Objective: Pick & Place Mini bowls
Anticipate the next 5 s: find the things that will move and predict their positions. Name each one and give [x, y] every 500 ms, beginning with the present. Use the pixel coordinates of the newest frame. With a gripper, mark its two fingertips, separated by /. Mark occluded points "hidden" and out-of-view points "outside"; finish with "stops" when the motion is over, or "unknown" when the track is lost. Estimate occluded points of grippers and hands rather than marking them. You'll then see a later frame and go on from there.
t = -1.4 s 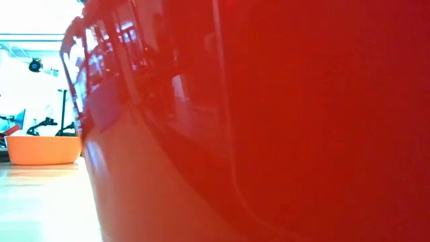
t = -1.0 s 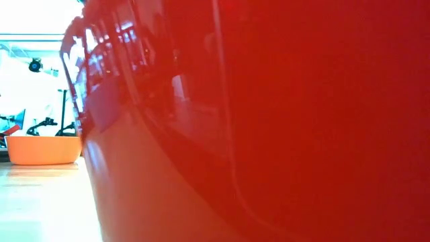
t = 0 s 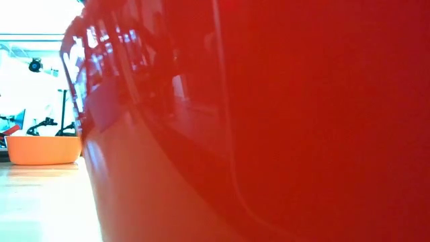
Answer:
orange mini bowl: [44, 150] [44, 150] [44, 150] [44, 150] [44, 150] [44, 150] [44, 150] [44, 150] [43, 149] [56, 131] [77, 103]
black robot gripper: outside outside outside [67, 74]/[63, 75] [66, 72]/[63, 73] [66, 82]/[63, 84] [64, 107]/[62, 108] [60, 138]/[56, 140] [56, 145]/[54, 146] [63, 129]/[62, 130] [79, 99]/[77, 100]

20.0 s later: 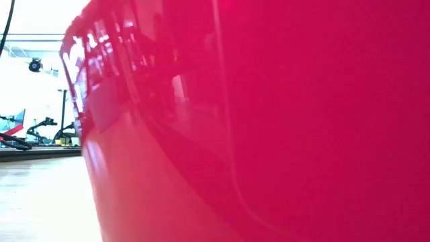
black robot gripper: outside outside outside outside outside outside outside outside [61, 46]/[57, 46] [7, 75]/[5, 75] outside

